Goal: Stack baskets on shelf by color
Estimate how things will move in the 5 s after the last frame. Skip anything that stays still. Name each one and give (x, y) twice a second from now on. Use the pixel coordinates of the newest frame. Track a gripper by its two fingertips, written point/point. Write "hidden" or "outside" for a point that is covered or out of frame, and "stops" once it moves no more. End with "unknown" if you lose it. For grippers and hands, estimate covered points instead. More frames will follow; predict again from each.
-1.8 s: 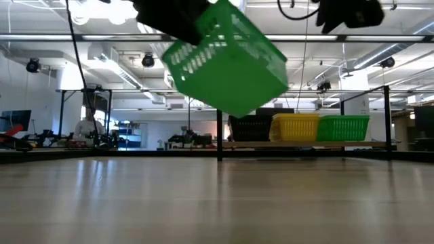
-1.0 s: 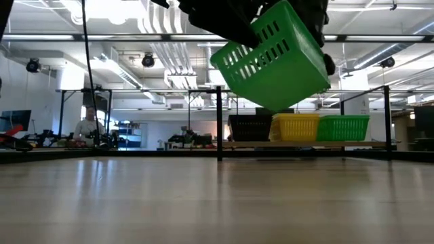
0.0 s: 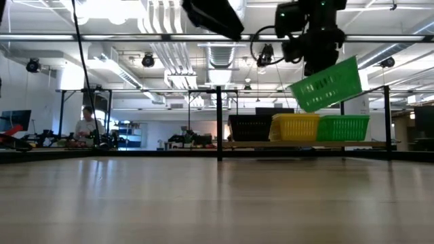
green plastic basket: (328, 85) (324, 93) (319, 96) (325, 94) (337, 99) (339, 111) (341, 123) (341, 125) stops
robot's left gripper: (237, 38)/(239, 30) (201, 69)/(210, 58) (199, 70)/(210, 55) (201, 53)/(210, 37) (202, 23)/(208, 4) (202, 23)/(208, 4) (202, 23)/(208, 4) (202, 23)/(209, 4) (204, 21)/(210, 2) (206, 17)/outside (206, 16)/outside
robot's right gripper: (317, 95)/(317, 95) (315, 91)/(315, 91) (312, 93)/(312, 93) (318, 89)/(318, 89) (328, 96)/(328, 96) (325, 100)/(325, 99) (322, 107)/(320, 105) (286, 100)/(288, 101) (293, 117)/(293, 117) stops

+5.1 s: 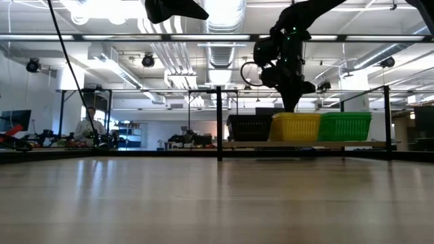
robot's left gripper: (206, 15)/outside (205, 14)/outside (210, 8)/outside (213, 3)/outside (214, 1)/outside outside outside outside (214, 1)/outside (216, 7)/outside outside
robot's right gripper: (289, 114)/(289, 114) (304, 102)/(304, 102) (287, 115)/(287, 115) (279, 117)/(279, 117) (277, 115)/(277, 115) (306, 99)/(306, 99) (324, 114)/(324, 114) (314, 120)/(314, 120) (310, 119)/(310, 119) (307, 68)/(307, 68) outside

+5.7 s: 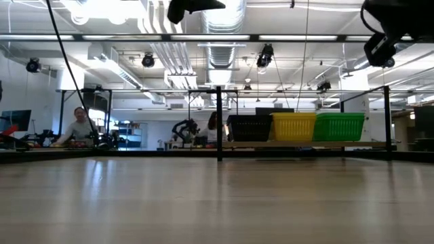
robot's left gripper: (225, 5)/outside (225, 5)/outside (225, 8)/outside outside (136, 39)/(136, 38) (108, 43)/(107, 42) (99, 47)/(98, 46) (96, 56)/(95, 56) (98, 64)/(97, 64) (98, 72)/(97, 71) (99, 73)/(97, 73)
robot's right gripper: (360, 16)/(360, 16) (355, 52)/(355, 52) (354, 69)/(354, 69) (354, 70)/(354, 70) (354, 70)/(354, 70) (354, 70)/(354, 70) (354, 70)/(354, 70) (354, 70)/(354, 70) (354, 70)/(354, 70) (354, 67)/(354, 67) (347, 59)/(347, 59)

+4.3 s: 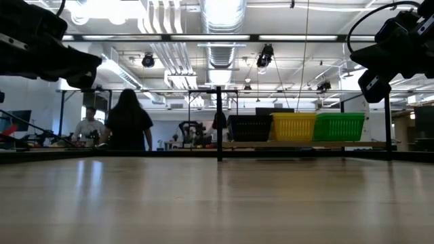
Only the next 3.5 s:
robot's right gripper: (354, 70)/(354, 70) (347, 56)/(347, 56) (348, 61)/(348, 61) (347, 65)/(347, 65) stops

